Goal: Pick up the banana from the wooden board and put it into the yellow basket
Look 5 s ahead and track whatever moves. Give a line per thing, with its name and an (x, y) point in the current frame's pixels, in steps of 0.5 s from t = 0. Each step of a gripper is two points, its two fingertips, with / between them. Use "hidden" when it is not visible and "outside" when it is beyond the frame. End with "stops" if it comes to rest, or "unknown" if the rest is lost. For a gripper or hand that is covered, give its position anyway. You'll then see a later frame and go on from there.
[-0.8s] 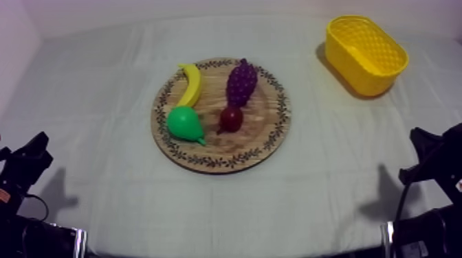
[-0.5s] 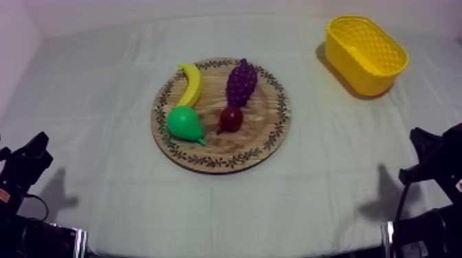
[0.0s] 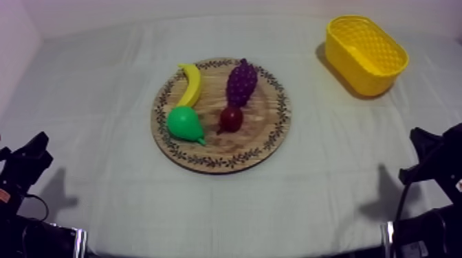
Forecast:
robot's right gripper: (413, 132)/(414, 132) (413, 125)/(414, 125) (419, 55)/(420, 55) outside outside (216, 25)/(223, 25) (178, 39)/(228, 40) (171, 55)/(219, 53) (166, 80)/(210, 75) (169, 87)/(210, 81) (186, 86)/(203, 83)

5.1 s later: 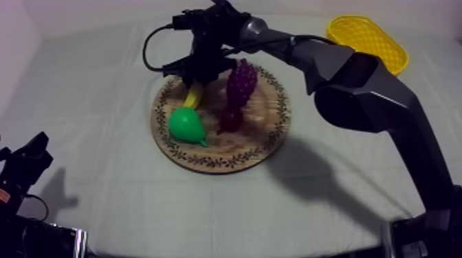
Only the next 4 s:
yellow banana: (194, 88) (209, 53) (298, 1) (361, 17) (362, 55) stops
robot's right gripper: (188, 85)/(203, 82) (204, 44)/(219, 43) outside (355, 11)/(367, 14) (360, 29)/(382, 35) (375, 15)/(402, 21) (411, 19)/(424, 21) (430, 70)/(431, 70) (408, 138)/(408, 138)

